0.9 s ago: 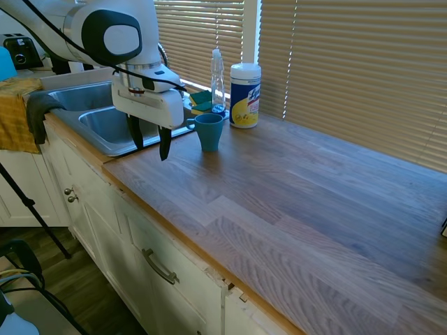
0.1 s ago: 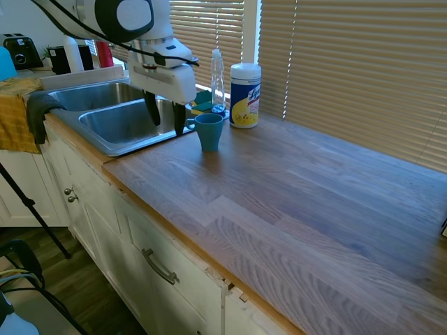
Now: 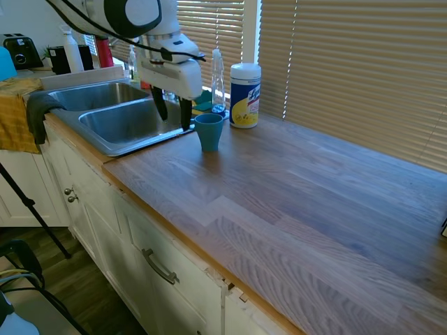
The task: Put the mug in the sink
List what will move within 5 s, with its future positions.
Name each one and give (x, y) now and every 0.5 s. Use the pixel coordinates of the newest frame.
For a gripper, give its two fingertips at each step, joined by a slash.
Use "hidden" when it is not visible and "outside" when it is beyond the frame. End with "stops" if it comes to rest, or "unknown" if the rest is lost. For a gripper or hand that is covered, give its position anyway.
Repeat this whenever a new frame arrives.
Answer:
teal mug: (207, 132) (207, 132) (207, 132) (207, 132) (207, 132) (206, 131) (199, 124) (171, 97) (153, 94) (152, 115) (159, 131)
gripper: (185, 131)/(165, 121) (214, 115)/(198, 105) (226, 125)/(211, 114) (227, 140)/(213, 128) (225, 143)/(211, 132) (221, 140)/(216, 136) (212, 134)/(212, 133) (174, 97)/(174, 97) (161, 99)/(161, 99) (163, 123)/(163, 123) (169, 139)/(169, 139)

